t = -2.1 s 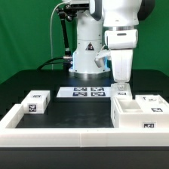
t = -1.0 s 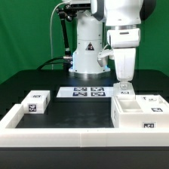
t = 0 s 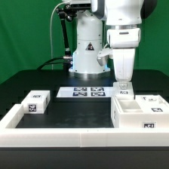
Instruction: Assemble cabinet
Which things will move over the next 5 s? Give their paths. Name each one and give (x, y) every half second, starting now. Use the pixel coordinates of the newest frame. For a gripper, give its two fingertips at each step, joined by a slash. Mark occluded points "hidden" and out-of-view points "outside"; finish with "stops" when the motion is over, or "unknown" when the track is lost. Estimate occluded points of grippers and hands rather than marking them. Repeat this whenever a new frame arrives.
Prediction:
white cabinet door with handle: (123, 90) (122, 89) (121, 87) (122, 88) (123, 89) (124, 90) (125, 92) (125, 94) (129, 100) (129, 100) (130, 103)
gripper: (123, 88)/(123, 87) (122, 86)/(122, 86) (121, 84)/(121, 83) (121, 85)/(121, 84) (122, 86)/(122, 86) (124, 88)/(124, 87) (124, 88)/(124, 87) (123, 91)/(123, 90) (128, 97)/(127, 96) (128, 97)/(128, 96) (130, 101)/(129, 100)

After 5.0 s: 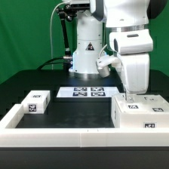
gripper: (130, 101)/(129, 100) (132, 103)/(131, 102) (133, 107)/(129, 99) (135, 109)/(128, 97) (135, 110)/(128, 97) (134, 106)/(127, 94) (126, 87)/(125, 80) (125, 88)/(125, 81) (118, 89)/(136, 83) (120, 91)/(147, 86) (123, 90)/(155, 86)

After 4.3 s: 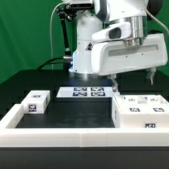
gripper: (120, 90)/(146, 85) (120, 91)/(150, 86) (125, 90)/(156, 87) (122, 92)/(153, 89) (121, 100)/(152, 98) (117, 105)/(147, 103) (117, 109)/(147, 108) (118, 110)/(148, 108) (118, 108)/(148, 106) (122, 110)/(152, 108) (119, 111)/(149, 109)

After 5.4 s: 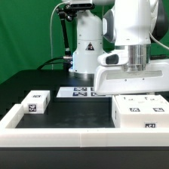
white cabinet door with handle: (131, 105) (131, 105) (131, 104) (130, 100) (130, 96) (126, 92) (124, 91) (123, 91) (121, 91) (120, 100) (119, 105)
white cabinet body: (143, 112) (142, 112) (142, 111) (141, 108) (141, 104) (137, 99) (136, 97) (135, 96) (133, 94) (133, 99) (133, 101)
white cabinet door with handle: (154, 105) (153, 105) (153, 104) (152, 100) (153, 96) (148, 92) (147, 91) (146, 91) (145, 92) (145, 100) (146, 106)
gripper: (123, 110)/(144, 109) (129, 110)/(137, 109) (129, 110)/(137, 109) (128, 98)/(135, 98) (128, 92)/(136, 91) (126, 81)/(134, 80) (126, 77)/(134, 76) (128, 68)/(136, 67) (129, 68)/(136, 67) (130, 65)/(136, 65) (132, 66)/(136, 65)

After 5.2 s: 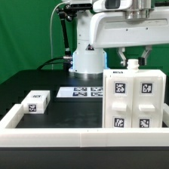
gripper: (128, 66)/(139, 65) (118, 67)/(149, 64) (94, 71)/(125, 69) (53, 75)/(83, 74) (51, 75)/(81, 74) (41, 79)/(70, 77) (25, 86)/(54, 84) (21, 90)/(50, 89) (21, 95)/(50, 94) (23, 99)/(51, 97) (27, 99)/(47, 98)

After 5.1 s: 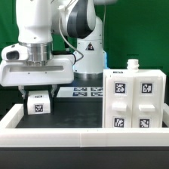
white cabinet top block: (39, 102) (58, 79) (77, 57) (98, 48) (102, 46) (126, 36) (137, 37) (139, 42) (136, 51) (138, 58) (139, 59)
gripper: (27, 99)/(47, 98) (35, 88)/(54, 86) (63, 54)/(84, 54) (85, 43)/(108, 44) (90, 42)/(113, 42) (114, 32)/(140, 33) (123, 34)/(149, 35) (117, 38)/(143, 38) (117, 46)/(144, 46) (119, 54)/(145, 54) (120, 55)/(146, 54)

